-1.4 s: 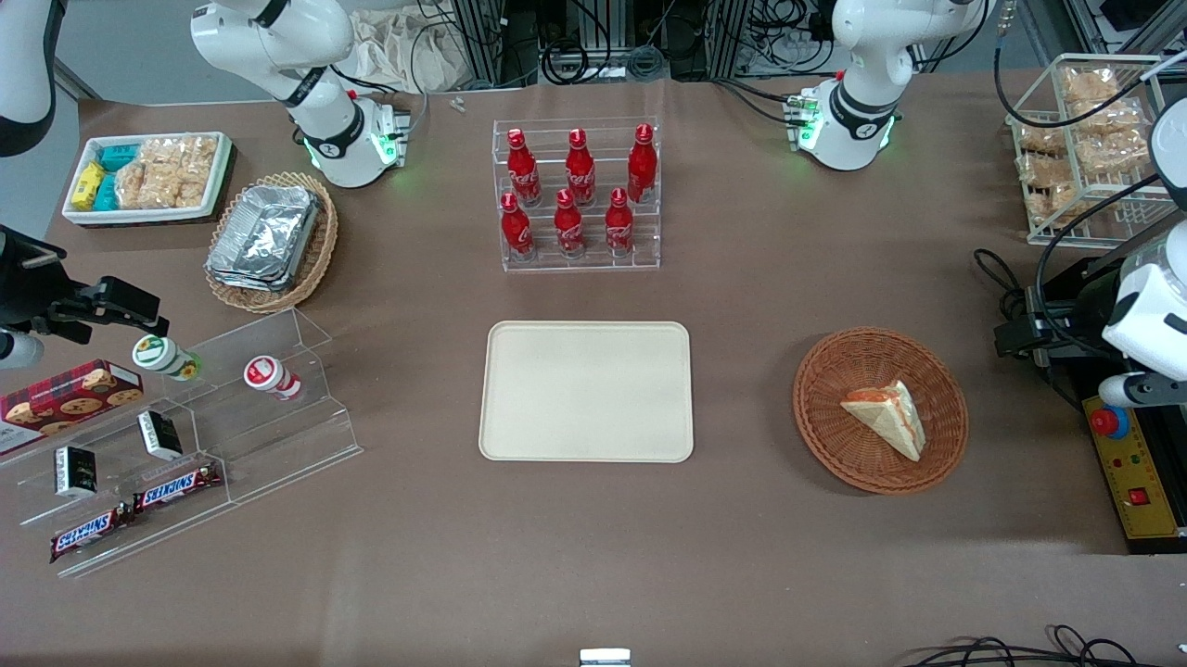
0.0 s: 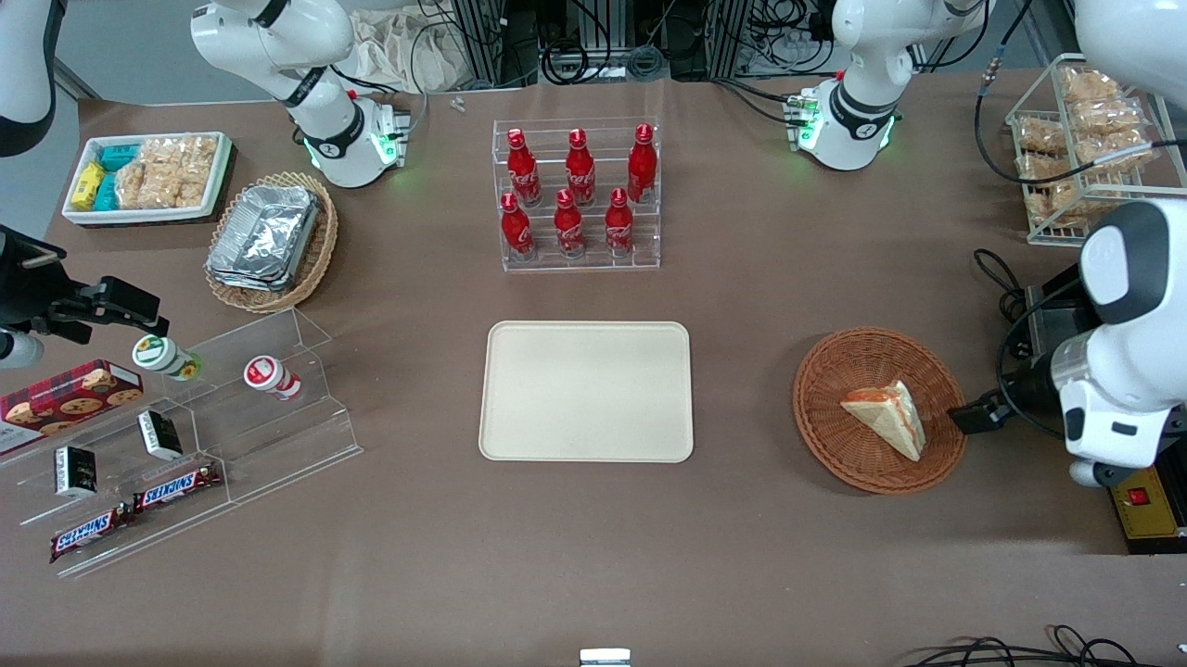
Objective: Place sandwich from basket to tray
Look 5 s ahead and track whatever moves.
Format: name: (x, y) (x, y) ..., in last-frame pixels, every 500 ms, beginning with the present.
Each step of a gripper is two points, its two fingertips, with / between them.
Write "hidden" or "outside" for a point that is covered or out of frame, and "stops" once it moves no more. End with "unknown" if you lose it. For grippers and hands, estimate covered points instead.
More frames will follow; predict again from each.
triangular sandwich: (888, 415) (888, 415) (888, 415) (888, 415) (888, 415) (888, 415) (887, 416) (888, 417) (906, 417) (930, 398) (799, 393)
gripper: (960, 429)/(1007, 394) (916, 457)/(954, 416) (898, 452)/(934, 413) (890, 443)/(926, 406) (881, 439)/(916, 402) (877, 433)/(913, 398) (872, 431)/(905, 399) (880, 424)/(894, 410) (907, 420)/(915, 412) (934, 394)/(942, 385) (767, 388)/(778, 383)

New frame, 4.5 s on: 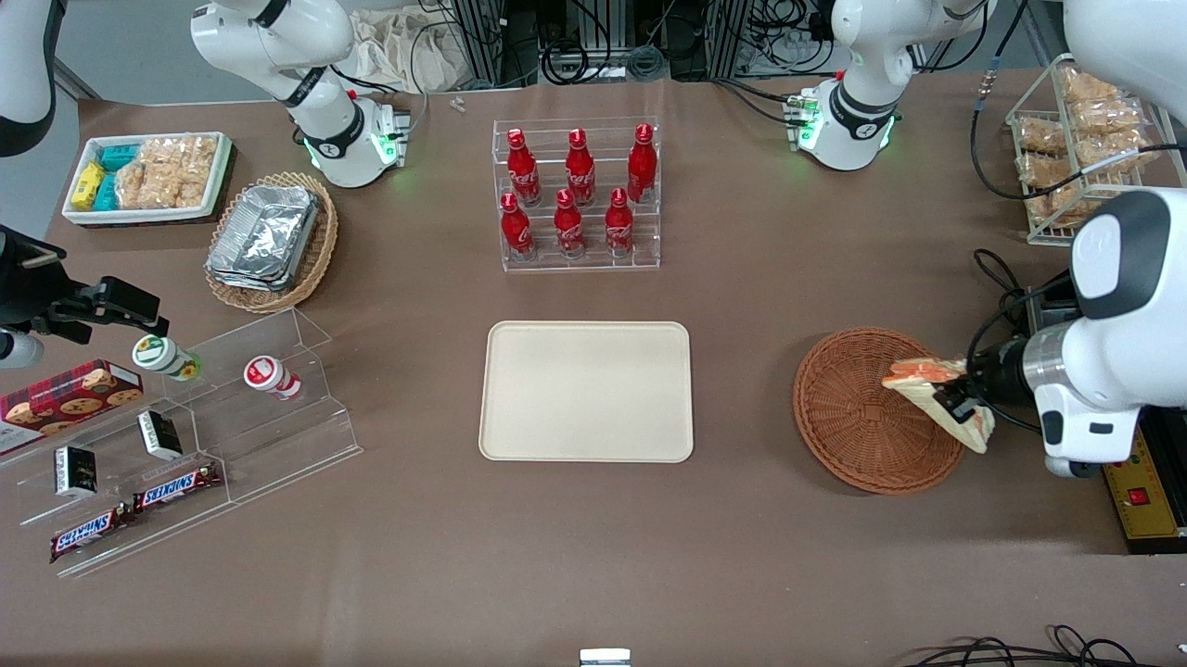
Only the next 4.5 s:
triangular sandwich: (942, 398) (799, 393) hidden (666, 376) stops
gripper: (939, 395)/(948, 386) (780, 387)/(791, 381) (671, 373)/(681, 371) (655, 356)/(666, 354) (657, 363)/(667, 363) (646, 368)/(679, 366) (687, 387)/(740, 374) (838, 368)/(897, 343) (934, 345)/(993, 317) (1001, 312)/(1061, 290)

